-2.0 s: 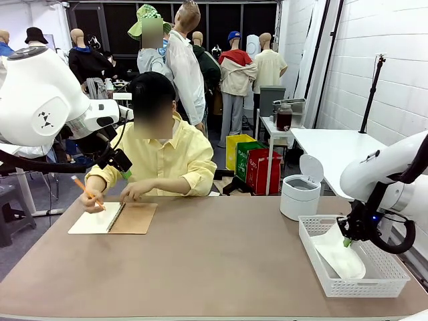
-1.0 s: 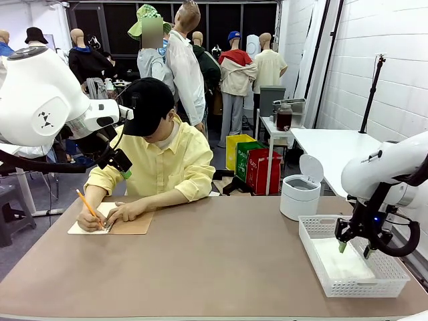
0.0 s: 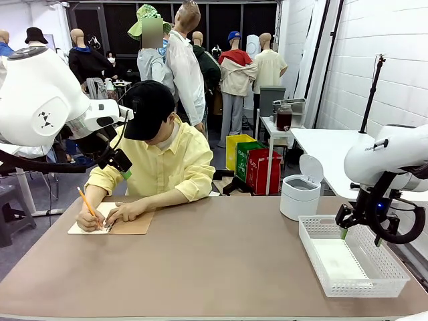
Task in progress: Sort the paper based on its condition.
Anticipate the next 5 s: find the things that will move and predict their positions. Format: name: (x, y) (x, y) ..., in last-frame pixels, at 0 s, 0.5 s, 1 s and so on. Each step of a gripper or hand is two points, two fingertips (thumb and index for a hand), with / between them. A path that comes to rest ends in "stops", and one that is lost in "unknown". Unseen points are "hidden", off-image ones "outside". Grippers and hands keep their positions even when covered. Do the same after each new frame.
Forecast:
orange pencil: (90, 209) (84, 209) (87, 209) (86, 209) (86, 209) (85, 208) (84, 208) (82, 209) stops
hand on the left: (98, 220)/(98, 226) (94, 220)/(91, 226) (97, 221)/(95, 227) (96, 220)/(95, 226) (96, 221)/(94, 227) (95, 221)/(94, 227) (94, 221)/(93, 227) (93, 221)/(91, 227) (91, 221)/(90, 227) stops
robot's right gripper: (385, 251)/(351, 242) (385, 251)/(351, 242) (385, 251)/(351, 242) (384, 245)/(350, 237) (367, 197)/(338, 195) (330, 172)/(310, 178) (327, 169)/(309, 176) (307, 155)/(291, 164) (289, 146)/(278, 158) stops

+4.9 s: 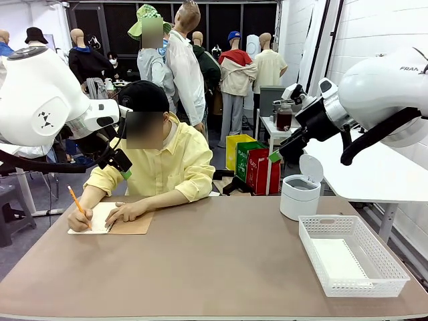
orange pencil: (80, 208) (79, 207) (77, 208) (75, 209) (75, 208) (74, 207) (74, 207) (72, 208) stops
hand on the left: (90, 221)/(88, 227) (89, 221)/(87, 226) (88, 221)/(85, 226) (86, 222)/(83, 227) (86, 221)/(83, 226) (85, 221)/(82, 226) (84, 221)/(81, 226) (80, 221)/(78, 226) stops

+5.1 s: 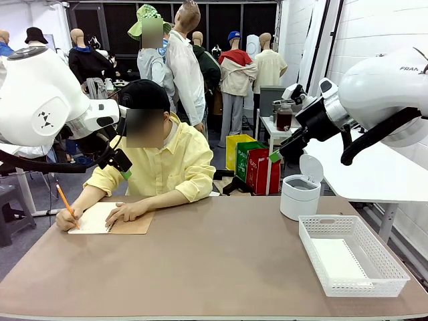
orange pencil: (68, 207) (65, 207) (64, 207) (63, 205) (82, 202) (114, 199) (146, 206) (172, 217) stops
hand on the left: (78, 221)/(75, 226) (73, 221)/(71, 226) (72, 220)/(70, 225) (70, 218)/(67, 224) (86, 211)/(82, 216) (116, 201)/(111, 204) (119, 208)/(114, 211) (106, 223)/(102, 226) (105, 220)/(100, 224) (105, 223)/(100, 228) (104, 223)/(96, 232)
hand on the right: (116, 204)/(106, 225) (116, 204)/(106, 225) (116, 204)/(106, 225) (116, 204)/(106, 225) (121, 201)/(113, 217) (129, 195)/(126, 205) (147, 203)/(150, 207) (169, 215)/(175, 217) (168, 216)/(175, 218) (159, 213)/(167, 218) (126, 207)/(122, 219)

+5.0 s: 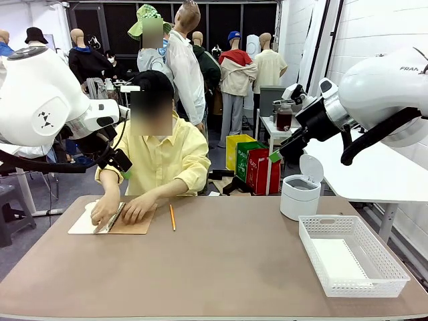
white notebook page: (98, 216) (101, 213) (119, 199) (131, 186) (149, 176) (152, 174) (179, 173) (196, 171) (181, 171) (169, 175) (161, 178)
hand on the left: (104, 223)/(96, 232) (114, 219)/(105, 227) (142, 196)/(137, 203) (155, 179)/(152, 187) (158, 159)/(164, 160) (141, 161)/(145, 163) (137, 170)/(140, 174) (135, 177)/(138, 181) (146, 173)/(149, 184) (158, 172)/(160, 181) (157, 174)/(159, 179)
hand on the right: (126, 207)/(122, 219) (124, 215)/(120, 229) (123, 220)/(121, 229) (123, 220)/(121, 229) (123, 220)/(121, 228) (158, 182)/(152, 189) (187, 182)/(184, 186) (199, 183)/(196, 186) (189, 181)/(186, 185) (175, 176)/(169, 182) (166, 173)/(158, 179)

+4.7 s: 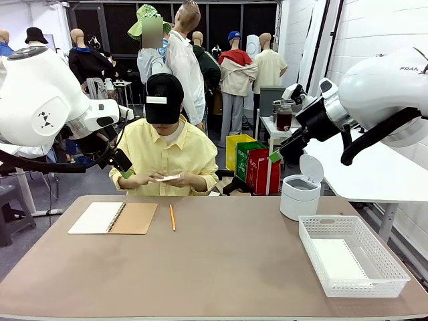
white notebook page: (168, 178) (157, 178) (151, 178) (153, 178) (155, 181) (155, 183) (156, 188) (161, 188) (177, 216) (183, 243) (177, 247)
hand on the left: (161, 174)/(163, 178) (154, 174)/(157, 180) (151, 169)/(157, 178) (144, 166)/(149, 179) (140, 171)/(144, 183) (137, 176)/(141, 186) (132, 179)/(134, 189) (131, 179)/(137, 189) (132, 178)/(141, 189) (137, 178)/(143, 189) (139, 178)/(143, 188)
hand on the right: (171, 174)/(162, 181) (162, 173)/(155, 178) (154, 169)/(148, 176) (153, 173)/(144, 178) (155, 175)/(146, 181) (155, 178)/(148, 184) (154, 185)/(148, 189) (159, 183)/(152, 189) (171, 213)/(171, 222) (183, 235)/(192, 243) (201, 209)/(212, 215)

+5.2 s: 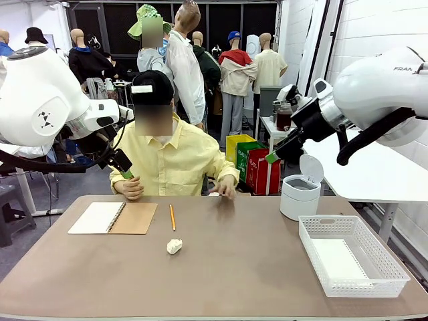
hand on the right: (210, 191)/(221, 196) (204, 192)/(212, 196) (198, 194)/(203, 197) outside outside outside outside outside outside outside outside
robot's right gripper: (282, 145)/(271, 157) (251, 151)/(243, 168) (226, 162)/(221, 182) (227, 161)/(221, 181) (207, 172)/(207, 195) (173, 192)/(181, 215) (172, 196)/(181, 220) (172, 198)/(181, 222) (169, 214)/(179, 236) (163, 228)/(174, 249) (164, 230)/(175, 250)

